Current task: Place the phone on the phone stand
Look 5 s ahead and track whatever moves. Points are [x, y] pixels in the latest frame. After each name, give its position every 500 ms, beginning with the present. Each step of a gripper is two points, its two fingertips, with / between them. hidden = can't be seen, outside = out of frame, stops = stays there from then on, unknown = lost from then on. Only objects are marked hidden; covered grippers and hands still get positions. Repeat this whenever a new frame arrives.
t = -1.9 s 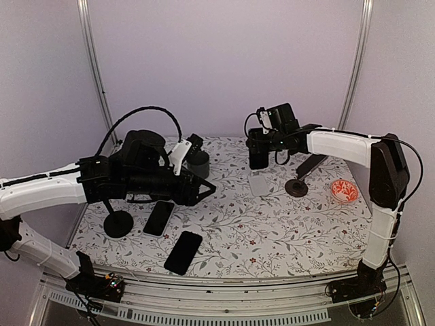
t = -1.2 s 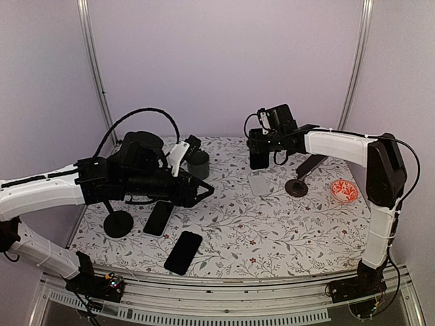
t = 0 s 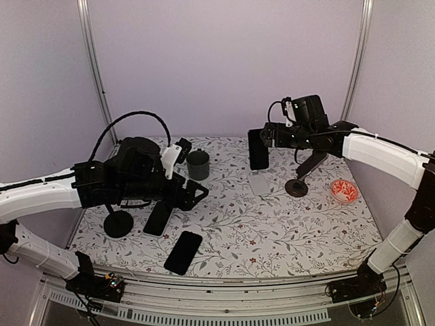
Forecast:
black clamp phone stand: hidden hidden [160, 178] [160, 178] [160, 178] [162, 177] [167, 178] [170, 179] [171, 179] [172, 179] [179, 181]
robot's left gripper: [184, 180]/[207, 192] [178, 203]/[200, 214] [172, 165]/[194, 172] [131, 143]/[153, 143] [128, 155]/[141, 155] [138, 152]/[145, 154] [146, 158]/[149, 159] [150, 157]/[154, 157] [154, 157]/[159, 160] [156, 159]/[161, 161] [165, 163]/[168, 164]
robot's right gripper: [260, 135]/[285, 137] [256, 190]/[281, 184] [250, 202]/[271, 198] [245, 202]/[265, 199] [245, 203]/[263, 199] [244, 203]/[262, 198] [245, 203]/[263, 200] [245, 202]/[263, 199] [249, 198]/[267, 196] [253, 201]/[271, 200] [256, 204]/[273, 202]

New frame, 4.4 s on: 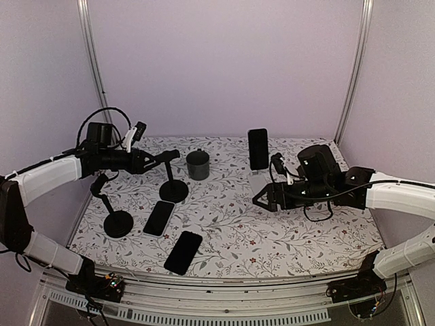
black clamp phone stand: [172, 179] [173, 179] [204, 191] [228, 203] [236, 210] stops
robot's left gripper: [154, 160]/[160, 162] [163, 163]/[165, 163] [191, 170]/[192, 172] [224, 188]/[225, 190] [228, 187]/[232, 194] [199, 162]/[217, 175] [169, 241]/[195, 254] [167, 256]/[193, 270] [167, 254]/[192, 267] stops
robot's right gripper: [253, 201]/[271, 199] [255, 203]/[272, 202] [263, 205]/[281, 204] [269, 209]/[286, 208] [268, 210]/[286, 209] [268, 213]/[288, 211] [269, 212]/[290, 208] [271, 210]/[292, 208] [272, 211]/[293, 209] stops

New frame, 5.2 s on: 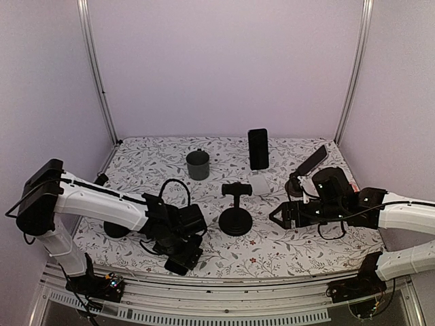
black phone: [184, 254] [186, 255] [178, 262] [177, 222] [187, 175] [200, 153] [209, 151] [216, 154] [227, 172] [231, 189] [233, 194]
robot's left gripper: [172, 255]/[196, 267] [171, 258]/[195, 268] [166, 265]/[186, 274] [161, 230]/[184, 237] [167, 169]/[194, 176] [185, 155]/[213, 164] [192, 153]/[219, 163] [193, 150]/[229, 166] [195, 155]/[210, 179] [219, 174]/[223, 186] [232, 179]/[233, 184]
robot's right gripper: [270, 216]/[291, 214] [269, 216]/[289, 212] [267, 205]/[287, 202] [264, 162]/[281, 163] [228, 147]/[243, 149] [216, 142]/[228, 143] [215, 141]/[218, 142] [217, 143]/[217, 143] [237, 165]/[237, 164] [241, 184]/[241, 183] [243, 187]/[243, 186]

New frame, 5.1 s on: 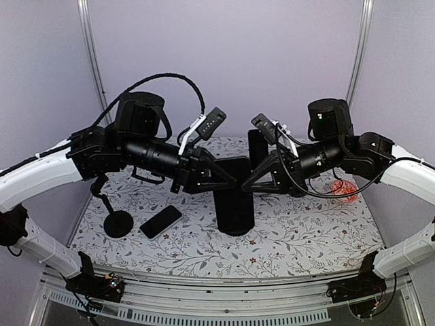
black phone: [233, 194] [231, 192] [213, 179] [201, 173] [199, 174] [198, 177] [198, 177] [197, 179] [203, 186] [231, 204] [242, 214]
black clamp phone stand: [236, 210] [236, 210] [236, 210] [236, 210] [236, 210] [237, 212] [237, 213] [237, 213] [236, 216] [233, 230] [233, 237]
robot's left gripper: [234, 179]/[235, 183] [234, 182]/[234, 183] [213, 164]/[213, 165] [202, 159]/[201, 160] [200, 161]/[200, 163] [199, 164]/[199, 165] [199, 164]/[199, 166] [197, 166]/[197, 167] [201, 171]/[201, 172] [236, 194]/[235, 195] [245, 206]/[244, 208]
robot's right gripper: [243, 187]/[243, 186] [245, 188]/[243, 180] [261, 184]/[266, 177] [251, 197]/[256, 189] [247, 197]/[250, 189] [247, 195]/[248, 190] [247, 197]/[248, 191] [247, 197]/[248, 194] [247, 199]/[247, 197] [245, 210]/[244, 207] [249, 221]/[248, 217]

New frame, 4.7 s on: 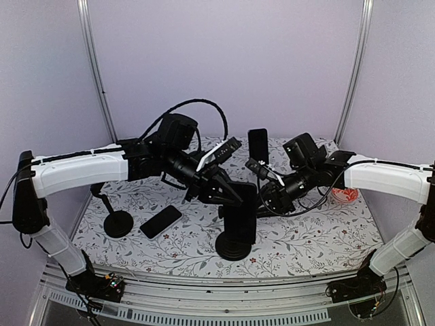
black phone: [241, 213] [243, 215] [237, 217] [230, 214] [229, 207] [231, 199] [230, 180] [226, 157] [225, 151] stops
black clamp phone stand: [233, 235] [232, 239] [233, 236] [234, 234] [233, 230] [231, 222] [228, 203] [225, 181] [225, 175] stops
robot's left gripper: [242, 202]/[241, 203] [244, 204]/[243, 205] [238, 206]/[237, 207] [230, 204]/[230, 205] [229, 192]/[229, 193] [233, 190]/[234, 191] [231, 169]/[231, 169] [226, 146]/[227, 146] [225, 136]/[228, 139] [212, 110]/[220, 114] [155, 126]/[171, 127]
robot's right gripper: [249, 216]/[247, 213] [249, 222]/[247, 219] [248, 221]/[247, 218] [248, 218]/[247, 214] [247, 211]/[246, 208] [244, 213]/[244, 206] [262, 188]/[265, 177] [268, 197]/[272, 188] [271, 201]/[275, 193] [269, 202]/[274, 193] [259, 200]/[264, 193]

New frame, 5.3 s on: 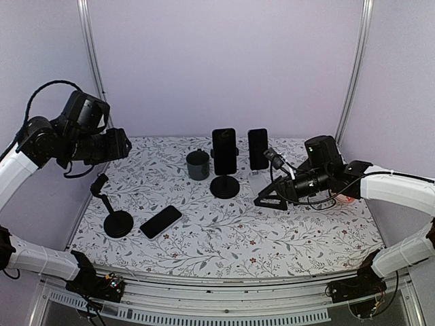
black angled phone stand: [112, 210] [112, 210] [112, 210] [112, 210] [113, 207] [118, 196] [155, 187] [193, 195] [219, 198] [232, 199] [234, 202]
robot's left gripper: [113, 151]/[131, 147] [98, 179]/[117, 173] [92, 188]/[110, 182] [89, 194]/[105, 188] [98, 190]/[105, 187] [102, 171]/[108, 169] [136, 159]/[142, 159] [179, 168]/[183, 170] [208, 161]/[211, 165] [225, 169]/[228, 172] [228, 172]/[231, 175]
robot's right gripper: [256, 202]/[260, 196] [256, 206]/[260, 199] [257, 210]/[261, 204] [256, 209]/[260, 203] [256, 210]/[259, 204] [255, 210]/[259, 204] [258, 206]/[262, 199] [268, 192]/[272, 185] [277, 186]/[279, 177] [274, 188]/[277, 180] [267, 193]/[272, 186]

